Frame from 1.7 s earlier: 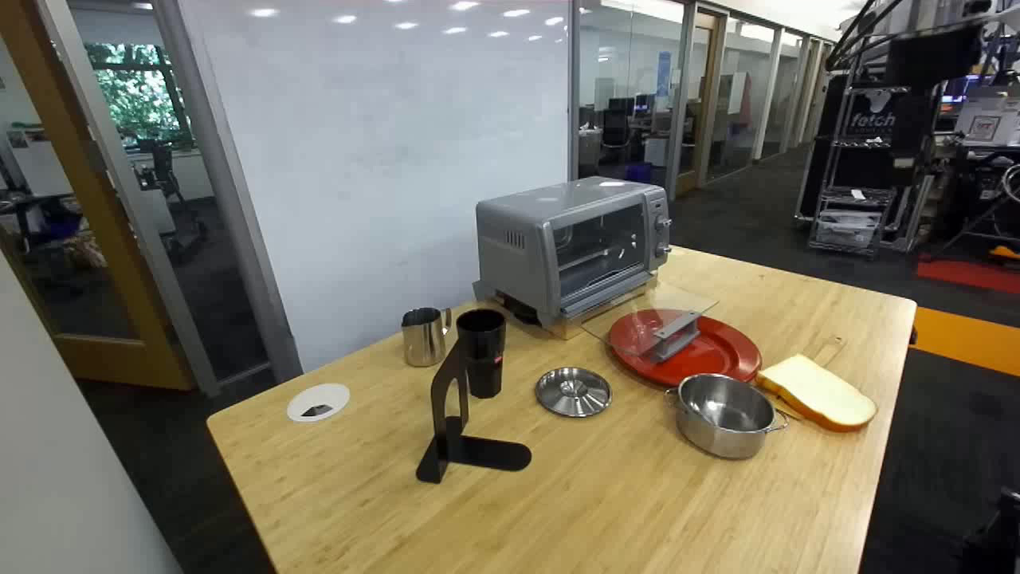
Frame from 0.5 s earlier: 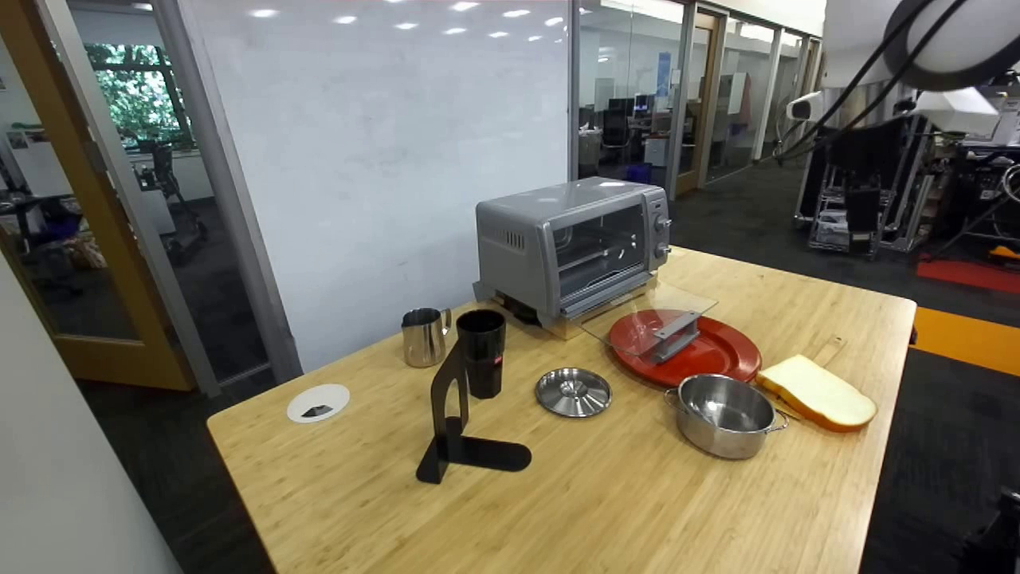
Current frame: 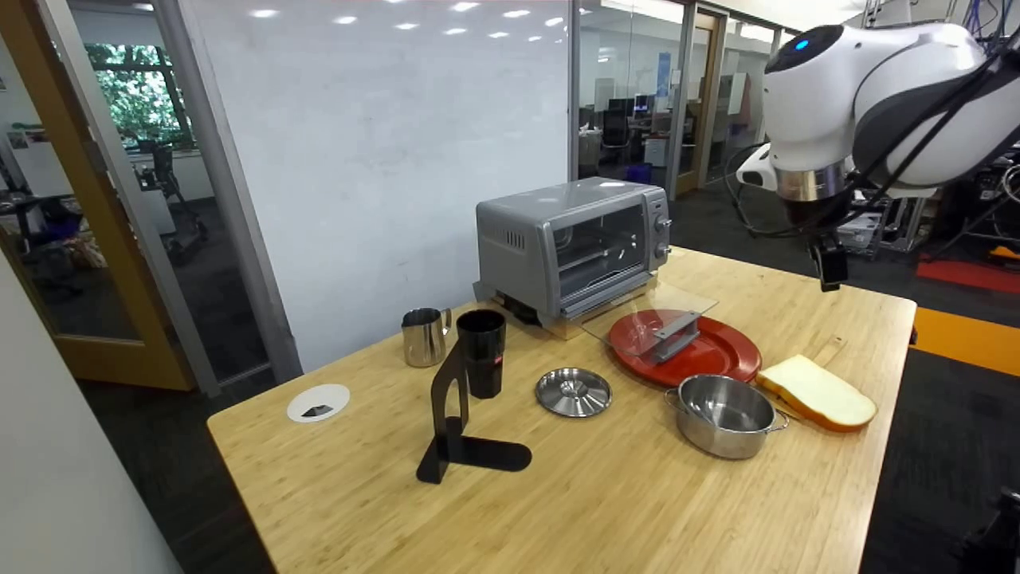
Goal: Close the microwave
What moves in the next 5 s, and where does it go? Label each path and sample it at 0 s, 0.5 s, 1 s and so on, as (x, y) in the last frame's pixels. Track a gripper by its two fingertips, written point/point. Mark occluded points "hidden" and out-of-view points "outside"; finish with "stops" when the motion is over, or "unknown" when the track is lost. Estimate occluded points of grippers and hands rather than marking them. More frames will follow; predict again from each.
gripper: (810, 247)/(828, 286) (777, 243)/(798, 286) (737, 266)/(756, 312) (709, 278)/(732, 325) (698, 280)/(721, 327) (698, 280)/(721, 327) (664, 280)/(689, 323) (608, 289)/(635, 332) (594, 303)/(626, 348) (608, 319)/(643, 365) (602, 312)/(631, 358)

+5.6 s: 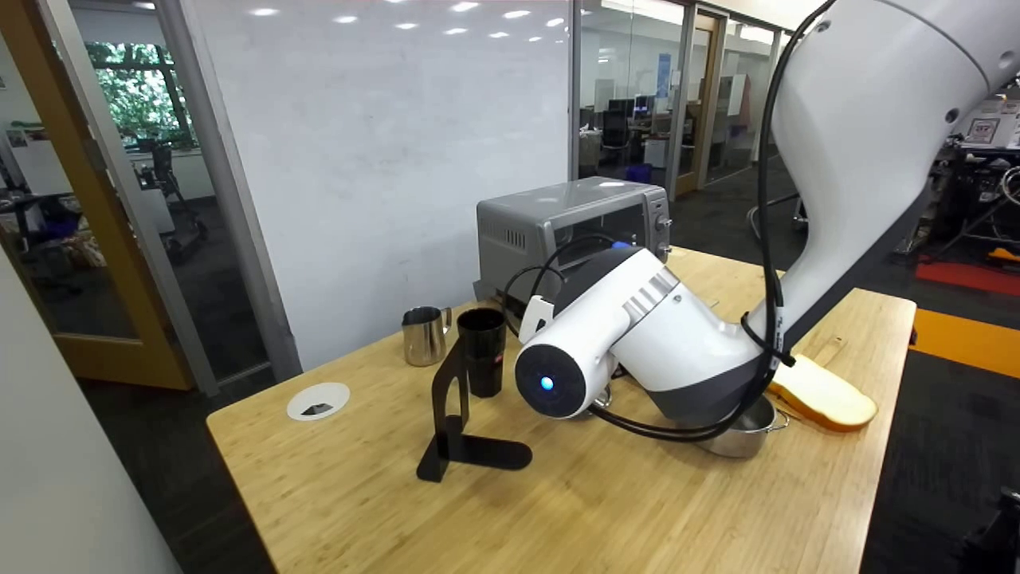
glass toaster oven door: (645, 316) (645, 316) (645, 316) (645, 314) (645, 313) (647, 308) (647, 302) (647, 295) (647, 291) (645, 283) (643, 276)
gripper: (597, 299)/(621, 346) (590, 303)/(608, 350) (597, 305)/(610, 352) (604, 300)/(614, 348) (606, 298)/(614, 346) (613, 291)/(619, 340) (623, 281)/(627, 330) (626, 271)/(629, 320) (627, 264)/(630, 314) (627, 251)/(631, 302) (632, 238)/(638, 287)

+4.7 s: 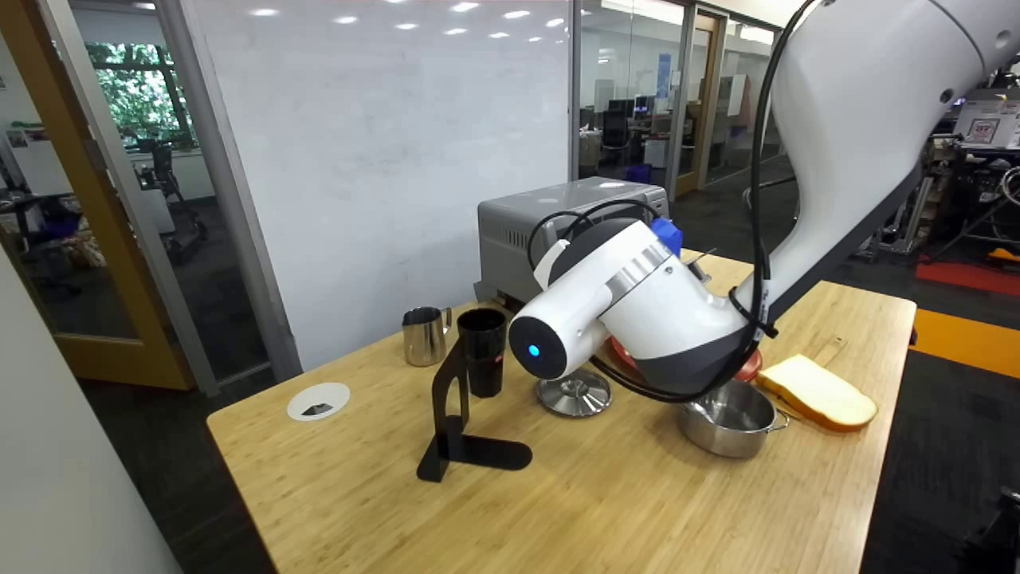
glass toaster oven door: (644, 281) (642, 274) (637, 266) (632, 261) (620, 253) (608, 250) stops
gripper: (629, 246)/(632, 296) (631, 235)/(637, 284) (623, 222)/(633, 271) (617, 209)/(629, 257) (611, 194)/(626, 239) (600, 193)/(617, 236) (567, 205)/(585, 247) (554, 209)/(573, 250) (532, 218)/(551, 265) (539, 214)/(556, 267) (561, 209)/(574, 269)

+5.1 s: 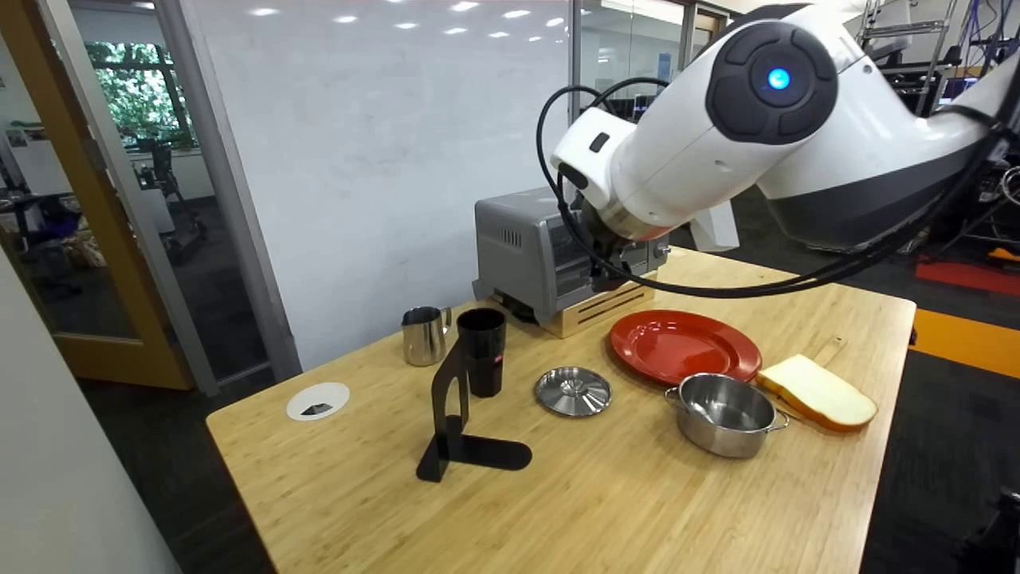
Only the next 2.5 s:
gripper: (575, 212)/(586, 274) (659, 222)/(660, 287) (718, 248)/(715, 308) (761, 250)/(747, 291) (758, 270)/(737, 293) (756, 273)/(734, 295)

